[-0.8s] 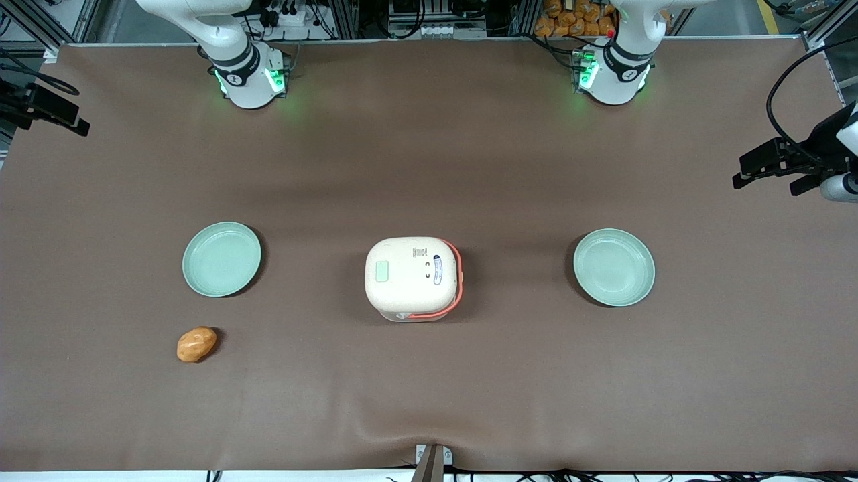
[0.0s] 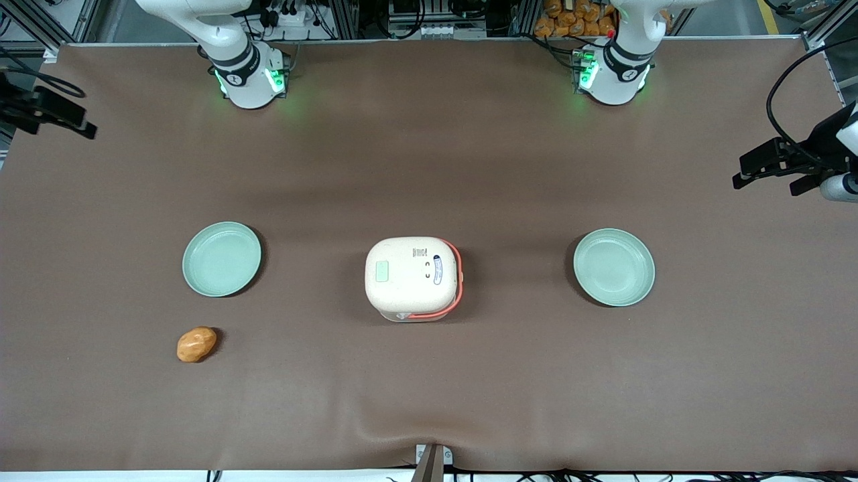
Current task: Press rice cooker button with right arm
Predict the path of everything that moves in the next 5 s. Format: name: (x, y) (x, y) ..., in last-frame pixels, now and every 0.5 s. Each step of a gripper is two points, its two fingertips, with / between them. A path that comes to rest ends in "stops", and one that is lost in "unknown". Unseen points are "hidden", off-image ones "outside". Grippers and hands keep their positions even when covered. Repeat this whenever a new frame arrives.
gripper: (43, 130)/(95, 134) (144, 165)/(196, 161) (249, 207)/(296, 200) (329, 233)/(341, 232) (360, 260)/(360, 260) (381, 265)/(381, 265) (388, 262)/(388, 262) (384, 264)/(385, 264) stops

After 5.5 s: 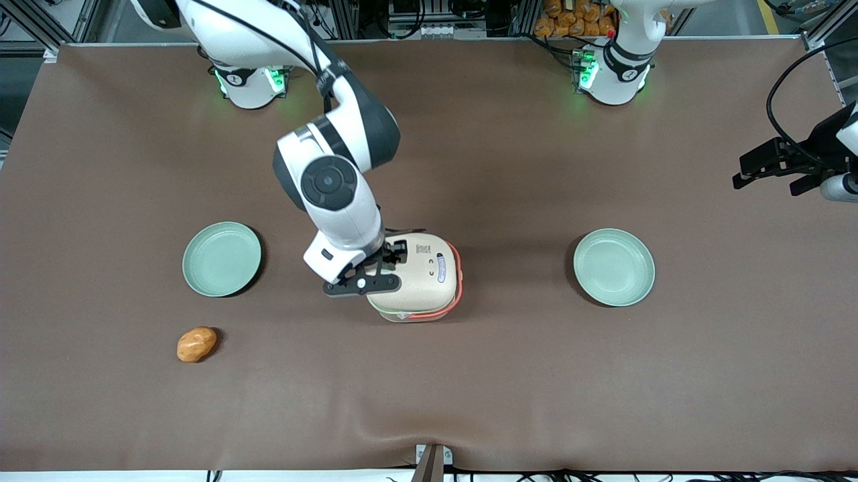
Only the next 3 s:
gripper: (362, 269)/(392, 267) (314, 241)/(363, 238) (213, 250)/(264, 246) (120, 234)/(175, 231) (51, 188)/(108, 186) (39, 155)/(96, 154) (37, 155)/(94, 155)

